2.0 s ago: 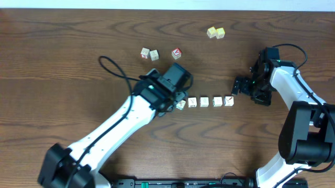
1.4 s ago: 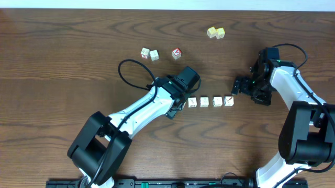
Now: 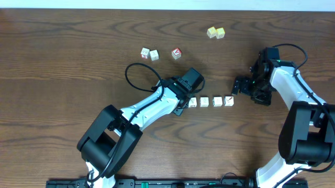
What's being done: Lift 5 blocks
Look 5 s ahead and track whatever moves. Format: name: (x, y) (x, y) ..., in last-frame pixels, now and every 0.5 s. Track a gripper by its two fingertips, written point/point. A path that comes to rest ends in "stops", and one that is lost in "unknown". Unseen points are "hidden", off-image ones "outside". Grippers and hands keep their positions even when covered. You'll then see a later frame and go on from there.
robot's left gripper: (177, 106)/(184, 94) (176, 108)/(183, 97) (174, 108)/(179, 102) (171, 101)/(177, 98) (172, 103)/(178, 103) (171, 97)/(178, 96) (170, 99)/(177, 99) (167, 96)/(182, 96) (146, 88)/(163, 84) (132, 93)/(151, 86) (131, 94)/(151, 87)
robot's right gripper: (232, 93)/(254, 101) (232, 93)/(254, 101) (232, 93)/(254, 101) (232, 93)/(254, 101) (232, 93)/(254, 101) (232, 93)/(254, 101) (232, 93)/(254, 101) (232, 93)/(254, 101) (242, 99)/(245, 100) (242, 101)/(242, 101) (234, 100)/(234, 100)

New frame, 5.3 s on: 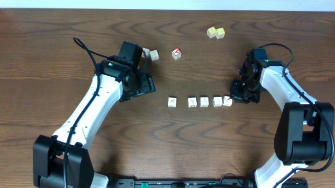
white picture block: (192, 102) (192, 102) (192, 102) (192, 102) (192, 102) (192, 102) (190, 102) (188, 102) (185, 102) (182, 102) (180, 102)
white picture block: (204, 102) (204, 102) (204, 102) (204, 102) (204, 102) (202, 102) (199, 102) (196, 102) (193, 102) (190, 102) (187, 102)
white picture block: (217, 101) (217, 101) (215, 102) (214, 102) (212, 102) (209, 102) (206, 102) (203, 102) (201, 102) (198, 102) (195, 102)
white block with hammer picture: (228, 101) (227, 101) (224, 101) (222, 102) (220, 102) (218, 102) (215, 102) (212, 102) (208, 102) (206, 102) (203, 102)
robot's right gripper: (234, 100)/(234, 100) (234, 98)/(234, 98) (228, 97)/(228, 97) (228, 101)/(228, 101) (225, 101)/(225, 101) (222, 100)/(222, 100) (218, 99)/(218, 99) (217, 100)/(217, 100) (213, 101)/(213, 101) (211, 100)/(211, 100) (208, 100)/(208, 100)

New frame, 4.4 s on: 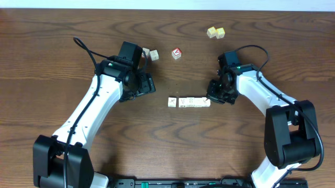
robot's left gripper: (131, 94)/(151, 88) (131, 94)/(151, 88) (131, 94)/(151, 88) (115, 93)/(134, 84) (119, 97)/(132, 93) (119, 101)/(137, 95) (119, 97)/(139, 91) stops
robot's right gripper: (211, 100)/(211, 100) (209, 100)/(209, 100) (208, 100)/(208, 100) (225, 102)/(226, 103) (215, 112)/(215, 112) (200, 116)/(200, 116) (194, 114)/(194, 114) (196, 112)/(196, 112) stops

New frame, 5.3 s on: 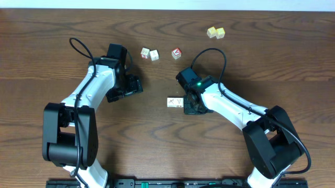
robot's left gripper: (119, 97)/(139, 91) (119, 97)/(139, 91) (119, 97)/(139, 91) (119, 97)/(139, 91) (119, 97)/(139, 91) (119, 97)/(139, 91) (123, 97)/(141, 90) (144, 98)/(145, 98) (153, 97)/(154, 97) (158, 100)/(159, 100) (160, 101)/(161, 101)
robot's right gripper: (196, 110)/(196, 110) (196, 109)/(196, 109) (195, 109)/(195, 109) (195, 108)/(195, 108) (195, 109)/(195, 109) (214, 95)/(215, 95) (219, 96)/(219, 96) (214, 101)/(214, 101) (214, 102)/(214, 102) (213, 101)/(213, 101) (209, 102)/(209, 102)

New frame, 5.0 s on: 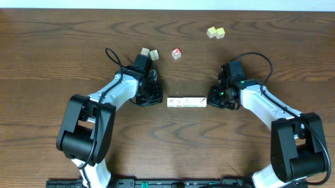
robot's left gripper: (160, 101)/(161, 101) (165, 102)/(166, 102) stops

